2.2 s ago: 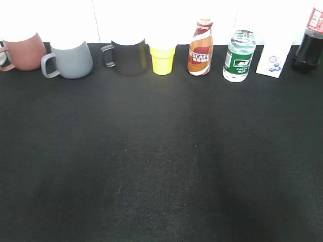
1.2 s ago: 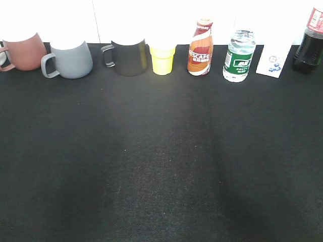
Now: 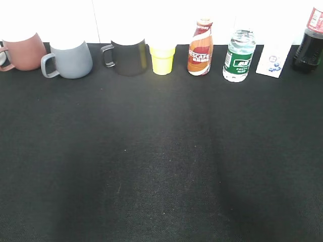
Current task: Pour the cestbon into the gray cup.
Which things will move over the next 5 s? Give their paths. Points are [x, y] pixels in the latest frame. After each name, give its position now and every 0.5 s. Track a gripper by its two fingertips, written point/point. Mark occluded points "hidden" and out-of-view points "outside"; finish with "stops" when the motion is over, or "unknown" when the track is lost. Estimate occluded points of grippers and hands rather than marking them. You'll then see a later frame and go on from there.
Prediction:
robot's left gripper: outside outside outside outside/[17, 35] [16, 48]/[34, 52] [22, 62]/[39, 65] [36, 63]/[51, 65] [23, 70]/[39, 71] [34, 65]/[48, 67] [33, 65]/[47, 67] [37, 59]/[51, 61]

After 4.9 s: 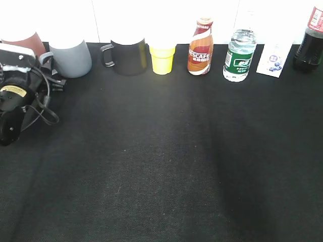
gray mug: [68, 56] [70, 54] [71, 54] [72, 53] [72, 53] [71, 55] [73, 62] [68, 50] [64, 38] [63, 40] [61, 38]
robot's left gripper: [37, 60]/[51, 62] [39, 58]/[52, 60] [43, 53]/[53, 54] [45, 54]/[49, 55] [46, 54]/[49, 54] [45, 56]/[48, 57] [46, 59]/[49, 60] [41, 56]/[43, 57] [30, 30]/[32, 31] [33, 28]/[35, 29] [29, 17]/[31, 18]
robot's right gripper: outside outside outside outside outside outside outside outside outside outside [301, 56]/outside

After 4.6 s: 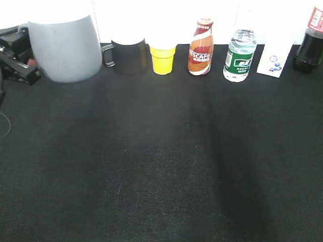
gray mug: [63, 41] [61, 36] [61, 38] [63, 42] [65, 46] [68, 50] [69, 52] stops
robot's left gripper: [33, 29]/[36, 30] [30, 20]/[33, 21] [32, 23]/[34, 24] [35, 28]/[37, 29] [37, 30]/[39, 30] [40, 34]/[42, 35] stops
robot's right gripper: outside [278, 45]/[312, 29] [263, 35]/[298, 24] [239, 37]/[270, 33] [235, 38]/[263, 33] [241, 40]/[268, 36] [231, 40]/[256, 36] [228, 40]/[252, 36] [228, 48]/[249, 45] [228, 46]/[248, 43] [231, 45]/[251, 42]

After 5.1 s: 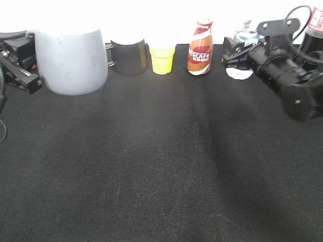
gray mug: [70, 53] [73, 56] [82, 58] [103, 52] [124, 54] [136, 53] [142, 54] [146, 56] [149, 57] stops
clear water bottle with green label: [245, 43] [219, 32] [201, 24] [208, 19] [214, 17] [216, 18] [218, 16] [220, 12] [222, 9] [223, 5] [223, 5]
robot's left gripper: [42, 35]/[44, 36] [42, 35]/[44, 36] [58, 39]/[60, 40] [79, 22]/[81, 23] [101, 22]/[103, 24] [117, 17]/[119, 19] [126, 20]/[128, 21] stops
robot's right gripper: [231, 42]/[251, 39] [200, 29]/[222, 20] [176, 24]/[198, 6] [185, 26]/[206, 2] [194, 22]/outside [205, 24]/outside [211, 19]/outside [221, 21]/outside [225, 11]/outside outside outside

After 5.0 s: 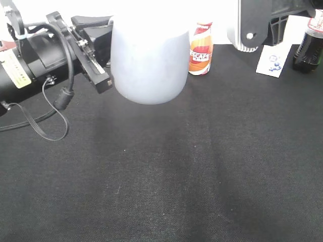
gray mug: [149, 58] [149, 60] [147, 53] [141, 43] [77, 13] [70, 45] [57, 41] [62, 39] [67, 38] [72, 49] [73, 51]
clear water bottle with green label: [223, 5] [224, 4] [248, 1] hidden [235, 0] [235, 0] hidden hidden hidden hidden hidden
robot's left gripper: [126, 21]/[128, 22] [127, 21]/[128, 23] [123, 18]/[125, 20] [116, 12]/[118, 13] outside [34, 37]/[36, 37] [26, 36]/[28, 36] [39, 41]/[41, 42] [40, 34]/[41, 35] [47, 43]/[49, 44] [47, 43]/[49, 44]

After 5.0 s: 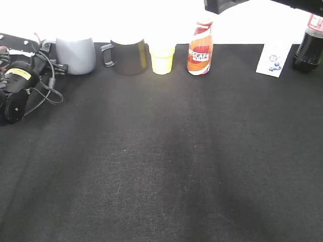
gray mug: [73, 51] [75, 55] [71, 58] [69, 59] stops
clear water bottle with green label: hidden hidden hidden hidden hidden hidden hidden [242, 2] [247, 16] [245, 34] [240, 46]
robot's left gripper: [47, 43]/[49, 44] [46, 41]/[52, 42] [39, 49]/[50, 50] [37, 47]/[48, 49] [34, 52]/[50, 54] [31, 60]/[48, 62] [20, 50]/[38, 53] outside/[8, 8] outside outside outside
robot's right gripper: outside outside outside outside outside outside outside outside [241, 10]/[264, 5] [232, 41]/[250, 37] [229, 44]/[247, 41]

